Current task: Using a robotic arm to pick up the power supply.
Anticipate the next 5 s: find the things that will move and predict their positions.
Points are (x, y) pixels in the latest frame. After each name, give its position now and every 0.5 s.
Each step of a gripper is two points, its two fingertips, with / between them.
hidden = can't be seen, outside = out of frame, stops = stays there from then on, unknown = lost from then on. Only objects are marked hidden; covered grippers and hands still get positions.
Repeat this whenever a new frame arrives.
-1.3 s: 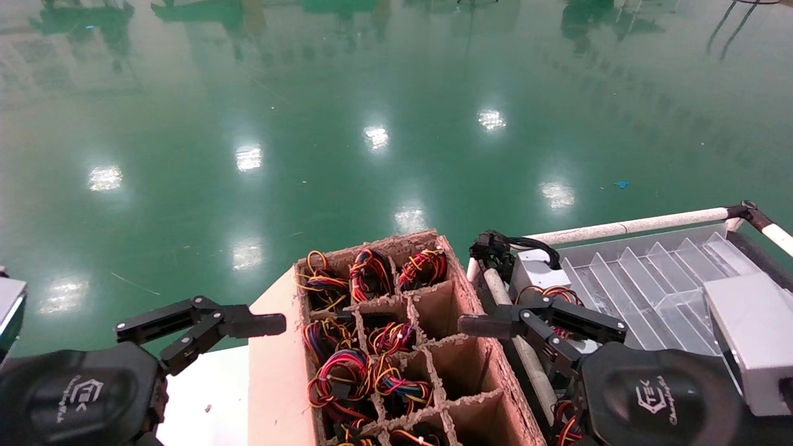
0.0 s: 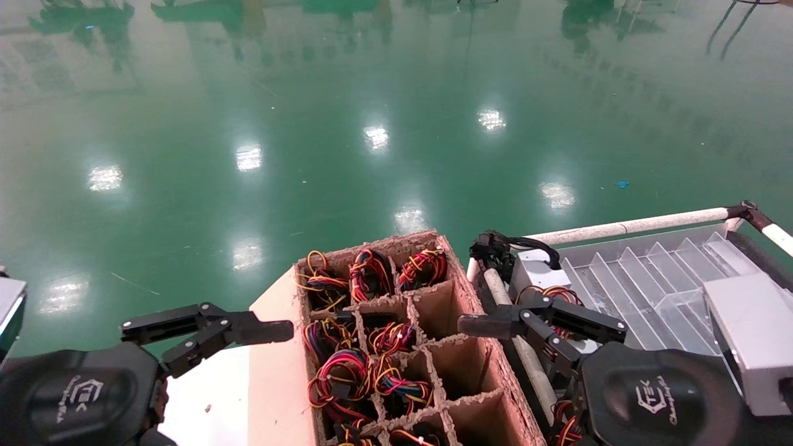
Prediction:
grey power supply with coloured cables: (419, 286) (419, 286) (419, 286) (419, 286) (419, 286) (419, 286) (419, 286) (414, 269) (420, 216) (503, 143) (679, 175)
robot's left gripper: outside/(288, 328) (300, 426)/(300, 346) (307, 396)/(307, 370) (308, 386)/(308, 379) (308, 386)/(308, 379) (307, 395)/(307, 370) (301, 424)/(301, 348) outside/(290, 329) outside/(284, 323) stops
robot's right gripper: outside/(468, 355) (456, 426)/(462, 326) (420, 325)/(432, 260) (421, 277)/(422, 226) (424, 273)/(419, 230) (422, 266)/(418, 238) (422, 259)/(421, 248) (421, 226)/(421, 221) (437, 132)/(438, 126) (543, 23)/(546, 15) (745, 60)/(750, 51)

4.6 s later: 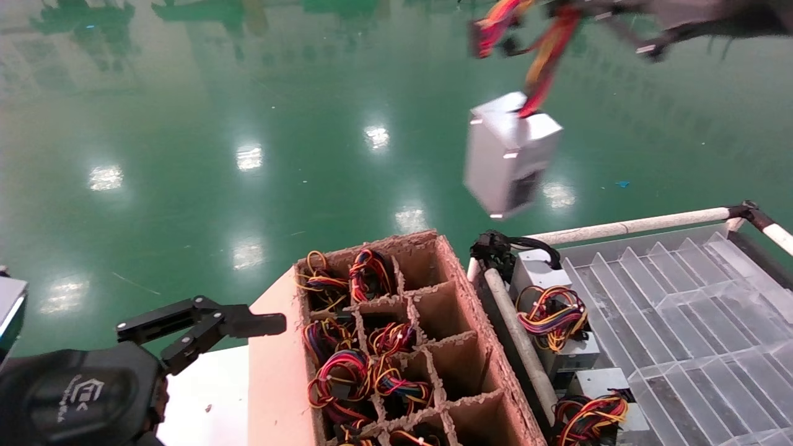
grey power supply with coloured cables: (514, 134) (687, 195) (736, 334) (734, 383) (738, 415) (736, 438) (717, 443) (715, 445) stops
robot's right gripper: (567, 17)/(571, 9) (767, 77)/(772, 69) outside outside outside outside outside/(792, 439) outside outside outside outside

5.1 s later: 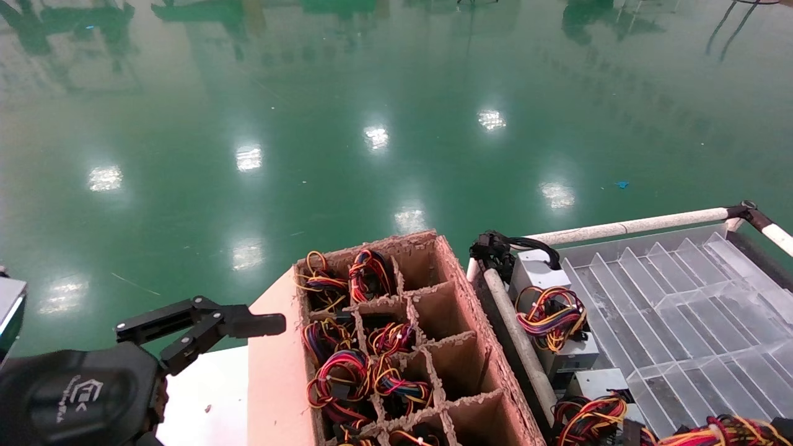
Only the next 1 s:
robot's right gripper: outside outside outside/(732, 423)

